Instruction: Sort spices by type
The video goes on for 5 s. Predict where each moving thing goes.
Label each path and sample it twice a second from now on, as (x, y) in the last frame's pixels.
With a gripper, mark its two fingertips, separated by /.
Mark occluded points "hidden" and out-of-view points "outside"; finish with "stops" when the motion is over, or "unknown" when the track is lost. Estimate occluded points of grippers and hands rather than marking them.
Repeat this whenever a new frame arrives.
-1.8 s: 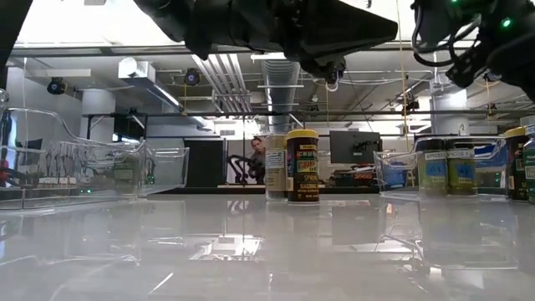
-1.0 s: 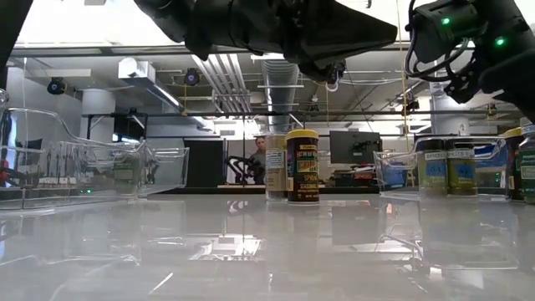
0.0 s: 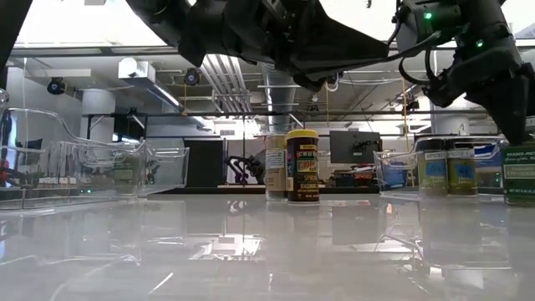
green-label oregano jar: (523, 162) (502, 150) (410, 135) (359, 154) (340, 162) (329, 161) stops
robot's left gripper: (385, 52)/(385, 52) (319, 40)/(319, 40) (237, 15)/(237, 15) (207, 26)/(207, 26) (198, 24)/(198, 24) (200, 22)/(200, 22) (248, 56)/(245, 48) (312, 85)/(316, 68) (330, 121)/(340, 112) (322, 124)/(332, 117) (331, 135)/(337, 131)
robot's right gripper: (521, 142)/(530, 143) (496, 127)/(502, 131) (409, 113)/(408, 120) (349, 125)/(346, 131) (341, 138)/(335, 142) (317, 109)/(311, 118) (352, 62)/(345, 76) (390, 75)/(381, 87) (410, 73)/(396, 87) (415, 82)/(401, 93) (443, 80)/(421, 90)

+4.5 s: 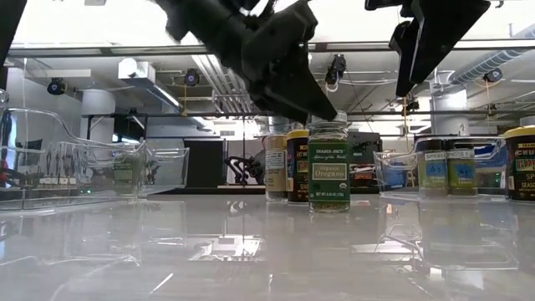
green-label oregano jar: (329, 161) (329, 161) (329, 161) (329, 161) (229, 122) (122, 79) (99, 84) (106, 108) (111, 120) (109, 135) (112, 142)
robot's left gripper: (322, 124)/(332, 117) (331, 135)/(337, 131) (333, 141)/(334, 142) (333, 142)/(332, 142) (272, 69)/(264, 59) (134, 70)/(121, 64) (108, 70)/(96, 72) (115, 95)/(105, 99) (119, 110)/(110, 113) (119, 122)/(111, 124) (123, 129)/(116, 131)
robot's right gripper: (415, 82)/(401, 93) (443, 80)/(421, 90) (476, 94)/(458, 104) (479, 100)/(461, 110) (478, 94)/(463, 107) (441, 82)/(432, 100) (400, 73)/(400, 92) (390, 76)/(392, 92) (388, 75)/(390, 92) (390, 77)/(391, 91) (395, 84)/(394, 98)

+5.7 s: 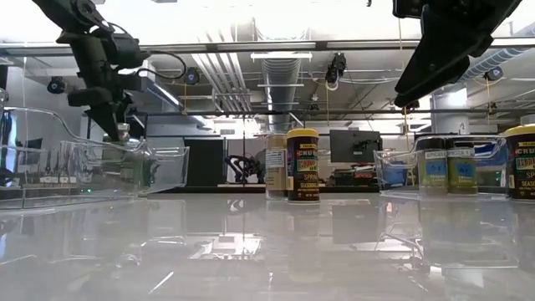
green-label oregano jar: (115, 149) (113, 156) (111, 162) (109, 164) (108, 167) stops
robot's left gripper: (123, 137)/(117, 139) (123, 144)/(116, 145) (121, 151)/(116, 152) (121, 152)/(116, 153) (119, 156)/(113, 156) (119, 156)/(113, 156) (119, 156)/(113, 156) (118, 155)/(114, 155) (119, 154)/(114, 154) (117, 147)/(112, 146) (128, 129)/(124, 127)

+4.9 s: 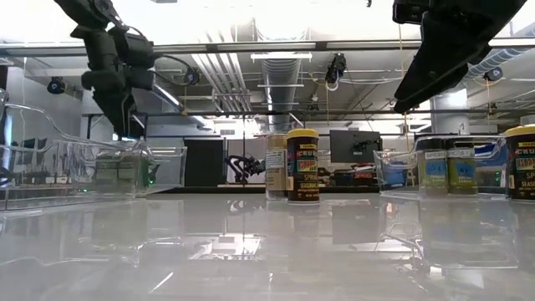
robot's left gripper: (126, 134)/(121, 131) (126, 137)/(127, 138) (120, 149)/(121, 150) (121, 148)/(122, 148) (144, 120)/(147, 120) (197, 63)/(197, 55) (230, 28)/(226, 16) (236, 6)/outside (233, 9)/outside (256, 30)/(250, 16) (266, 41)/(263, 30)
robot's right gripper: (398, 99)/(397, 110) (399, 100)/(398, 111) (400, 101)/(399, 112) (399, 101)/(398, 112) (390, 106)/(392, 114) (352, 82)/(355, 94) (348, 83)/(350, 92) (377, 62)/(373, 76) (485, 84)/(477, 88) (505, 100)/(501, 97) (363, 89)/(359, 100)

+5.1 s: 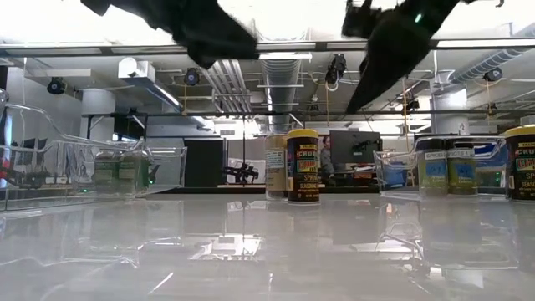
dark seasoning canister with yellow lid: (303, 167) (303, 167) (282, 167) (269, 166) (266, 166) (270, 166) (275, 166) stops
robot's left gripper: (258, 56)/(256, 46) (226, 88)/(224, 81) (214, 103)/(211, 98) (227, 105)/(226, 99) (258, 101)/(250, 95) (275, 131)/(265, 128) (274, 129)/(263, 125) (278, 128)/(278, 124) (278, 124)/(286, 117) (270, 116)/(290, 106) (264, 132)/(293, 127)
robot's right gripper: (351, 107)/(349, 111) (324, 163)/(331, 150) (302, 171)/(313, 163) (292, 169)/(303, 162) (303, 144)/(311, 143) (305, 145)/(313, 146) (305, 146)/(314, 146) (303, 149)/(313, 147) (304, 150)/(312, 147) (305, 152)/(312, 147) (313, 158)/(317, 152)

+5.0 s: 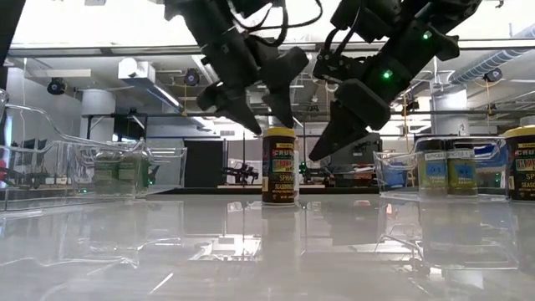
dark seasoning canister with yellow lid: (278, 166) (281, 166) (280, 166) (282, 167) (286, 167) (286, 167) (286, 167) (286, 165) (278, 141) (209, 59) (115, 48)
robot's left gripper: (262, 133)/(290, 128) (263, 126)/(292, 126) (268, 112)/(282, 113) (287, 121)/(280, 114) (295, 116)/(290, 111) (285, 130)/(287, 126) (288, 141)/(293, 139) (288, 143)/(292, 141) (285, 126)/(287, 123) (208, 39)/(201, 26) (118, 47)/(110, 33)
robot's right gripper: (311, 157)/(315, 151) (316, 160)/(320, 155) (323, 165)/(326, 161) (331, 165)/(332, 163) (330, 165)/(332, 164) (331, 166)/(333, 164) (331, 166)/(333, 164) (331, 166)/(333, 164) (336, 135)/(339, 139) (338, 98)/(343, 108) (320, 119)/(330, 125)

